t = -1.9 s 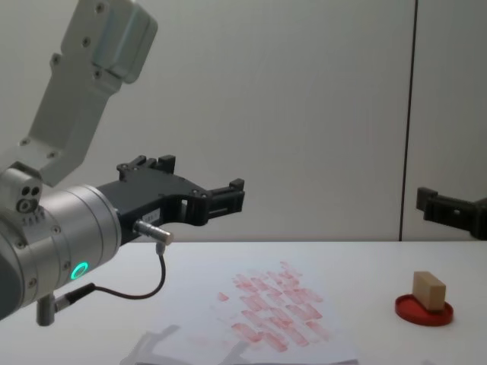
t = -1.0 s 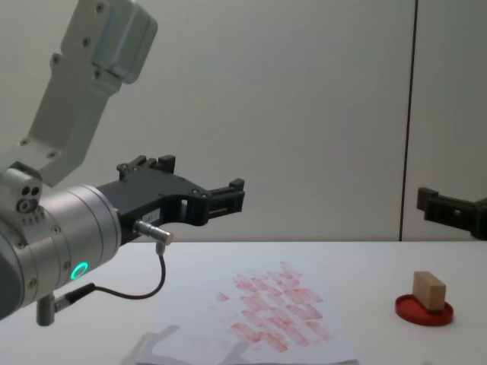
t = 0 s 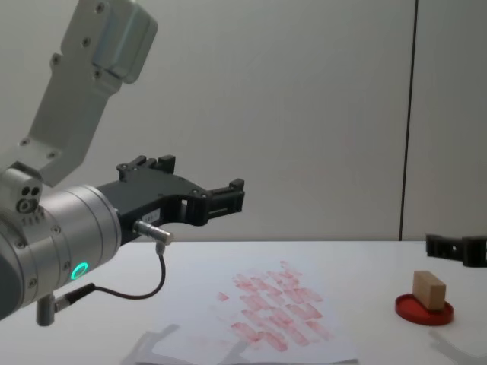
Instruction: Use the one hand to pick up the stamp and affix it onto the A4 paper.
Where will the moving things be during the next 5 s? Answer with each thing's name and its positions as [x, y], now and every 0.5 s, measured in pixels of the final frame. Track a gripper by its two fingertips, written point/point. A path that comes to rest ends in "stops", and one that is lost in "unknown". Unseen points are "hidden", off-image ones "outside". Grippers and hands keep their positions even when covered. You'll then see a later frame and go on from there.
wooden stamp: [429, 290] [429, 290] [429, 290] [429, 290] [428, 291] [428, 287] [423, 276] [418, 278] [422, 292] [424, 300] [423, 304]
right gripper: [430, 245]/[485, 247] [413, 253]/[473, 254] [397, 262]/[459, 262] [395, 271]/[448, 270] [404, 276]/[437, 275] [413, 271]/[431, 271] [409, 259]/[426, 259] [406, 261]/[423, 260] [411, 274]/[428, 273] [414, 282]/[431, 282] [413, 286]/[431, 286]

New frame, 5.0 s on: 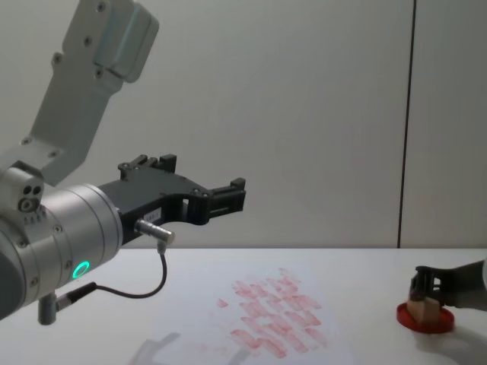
wooden stamp: [423, 304] [424, 302] [407, 255] [386, 221] [348, 236] [311, 252] [285, 263] [278, 268] [272, 273] [271, 275] [271, 270]
round red ink pad: [425, 317] [425, 315] [422, 311] stops
right gripper: [413, 286]/[431, 286] [414, 284]/[431, 284] [398, 240]/[415, 240] [377, 207]/[394, 207] [339, 223]/[356, 222] [301, 238]/[317, 238] [275, 250]/[292, 249] [267, 255]/[284, 254] [260, 260]/[278, 259] [258, 262]/[276, 262] [258, 258]/[276, 257]

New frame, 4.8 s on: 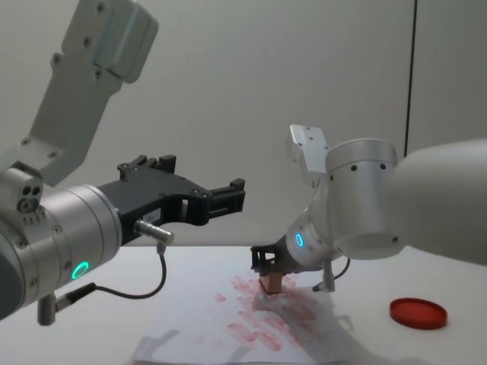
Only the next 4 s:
wooden stamp: [270, 277] [272, 260] [274, 243] [281, 220] [313, 191] [369, 232] [408, 275] [417, 285] [419, 289]
right gripper: [257, 264]/[275, 263] [259, 249]/[277, 248] [260, 234]/[279, 233] [266, 213]/[285, 211] [299, 183]/[318, 182] [356, 224]/[375, 223] [394, 268]/[413, 267] [393, 265]/[432, 264] [384, 252]/[446, 250]

